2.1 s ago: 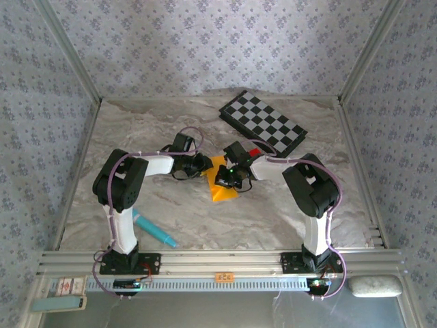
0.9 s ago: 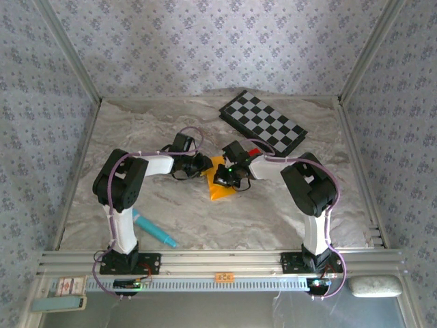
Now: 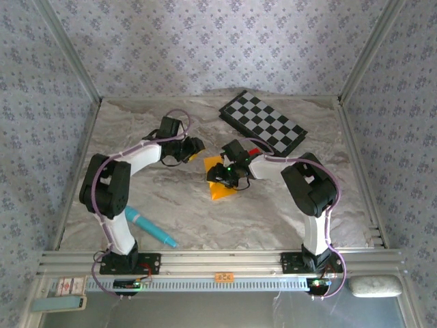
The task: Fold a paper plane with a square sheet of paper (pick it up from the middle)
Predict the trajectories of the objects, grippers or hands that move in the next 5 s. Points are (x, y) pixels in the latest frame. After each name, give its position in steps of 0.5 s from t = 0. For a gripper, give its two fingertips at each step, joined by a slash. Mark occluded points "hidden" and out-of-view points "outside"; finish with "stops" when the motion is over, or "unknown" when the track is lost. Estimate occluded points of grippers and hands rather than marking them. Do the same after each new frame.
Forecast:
robot's left gripper: (197, 155)/(204, 149) (205, 170)/(208, 168) (212, 180)/(212, 180) (212, 180)/(212, 180) (211, 183)/(211, 183) (211, 183)/(211, 183) (211, 182)/(211, 182) (215, 186)/(217, 185) (219, 189)/(221, 188) (219, 195)/(220, 194) (217, 197)/(217, 197)
robot's right gripper: (209, 180)/(217, 184) (216, 184)/(218, 185) (217, 184)/(217, 184) (217, 184)/(217, 184) (218, 181)/(218, 182) (220, 179)/(220, 179) (221, 182)/(221, 182) stops

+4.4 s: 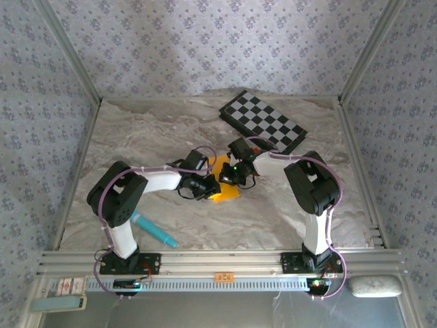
robot's left gripper: (219, 195)/(220, 194) (218, 196)/(219, 196) (209, 204)/(210, 204) (217, 191)/(217, 191) (214, 193)/(214, 193) stops
robot's right gripper: (221, 183)/(222, 183) (222, 183)/(222, 183) (222, 182)/(222, 183) (221, 182)/(221, 182) (221, 181)/(221, 181) (221, 181)/(221, 181) (218, 186)/(218, 186) (217, 187)/(218, 187) (227, 177)/(228, 177) (234, 166)/(234, 166) (227, 179)/(227, 179)

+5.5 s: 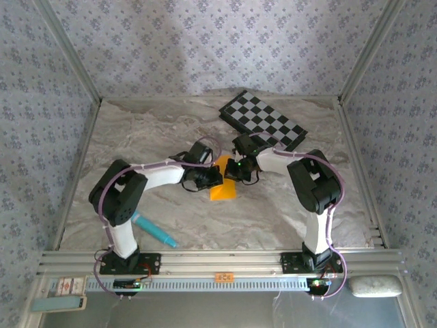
robot's left gripper: (222, 184)/(222, 184) (220, 189)/(220, 189) (210, 198)/(211, 198) (211, 178)/(215, 176) (211, 179)/(212, 178) stops
robot's right gripper: (227, 178)/(227, 178) (227, 178)/(227, 178) (226, 178)/(227, 178) (225, 166)/(230, 169) (226, 174)/(233, 178) (224, 176)/(232, 181) (223, 178)/(228, 181) (225, 175)/(232, 179) (223, 177)/(229, 181) (221, 178)/(225, 180) (221, 180)/(222, 181)

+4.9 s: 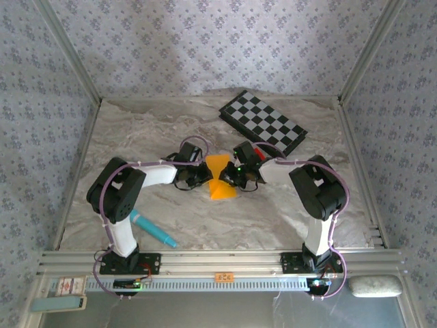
orange folded paper: (221, 177) (219, 167) (206, 151) (206, 148) (199, 148) (179, 152) (186, 160) (192, 167) (192, 167) (193, 168) (199, 172)
robot's left gripper: (209, 179)/(211, 179) (188, 165)/(197, 155) (194, 166)/(200, 152) (200, 157)/(202, 151) (197, 156)/(197, 156) (175, 153)/(175, 153) (179, 163)/(180, 163) (193, 172)/(203, 171) (161, 165)/(175, 156) (146, 181)/(161, 165) (150, 180)/(165, 164)
robot's right gripper: (220, 180)/(222, 181) (220, 166)/(221, 167) (209, 152)/(209, 152) (208, 150)/(209, 150) (214, 147)/(219, 153) (236, 145)/(251, 151) (252, 151)/(267, 158) (255, 154)/(270, 162) (206, 164)/(219, 167) (189, 168)/(200, 170) (201, 177)/(212, 178)

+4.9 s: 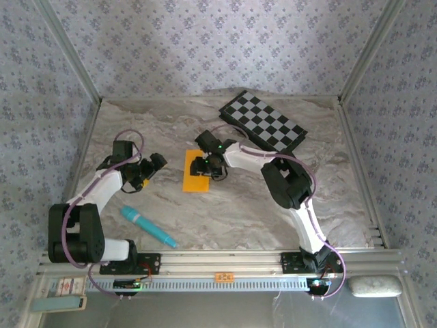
orange folded paper: (197, 171) (210, 177) (214, 178) (213, 178) (213, 178) (214, 178) (214, 178) (214, 178) (214, 178) (214, 176) (213, 173)
robot's left gripper: (149, 180)/(164, 165) (164, 181)/(179, 167) (185, 189)/(197, 176) (195, 193)/(202, 187) (198, 189)/(202, 185) (197, 191)/(202, 187) (199, 191)/(204, 187) (204, 186)/(207, 184) (205, 183)/(205, 183) (204, 181)/(204, 181) (205, 178)/(205, 178)
robot's right gripper: (195, 174)/(206, 175) (210, 173)/(221, 174) (214, 174)/(224, 176) (216, 175)/(225, 177) (216, 175)/(223, 176) (213, 182)/(220, 183) (214, 183)/(221, 184) (214, 183)/(221, 184) (214, 182)/(221, 183) (216, 172)/(233, 169) (208, 193)/(218, 178)

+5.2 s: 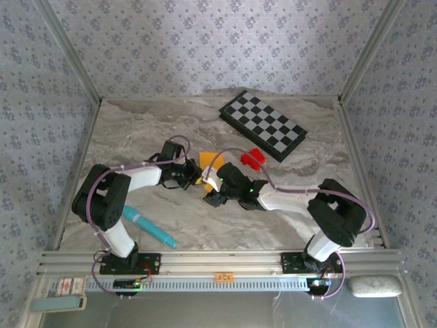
orange folded paper: (213, 173) (213, 173) (210, 176) (208, 178) (206, 181) stops
robot's left gripper: (205, 178)/(205, 178) (205, 178)/(205, 178) (202, 179)/(204, 176) (193, 171)/(197, 166) (201, 174)/(202, 173) stops
robot's right gripper: (206, 194)/(216, 179) (209, 189)/(215, 180) (210, 186)/(211, 185) (207, 196)/(207, 196) (205, 195)/(206, 195) (208, 190)/(208, 190) (212, 188)/(212, 187) stops

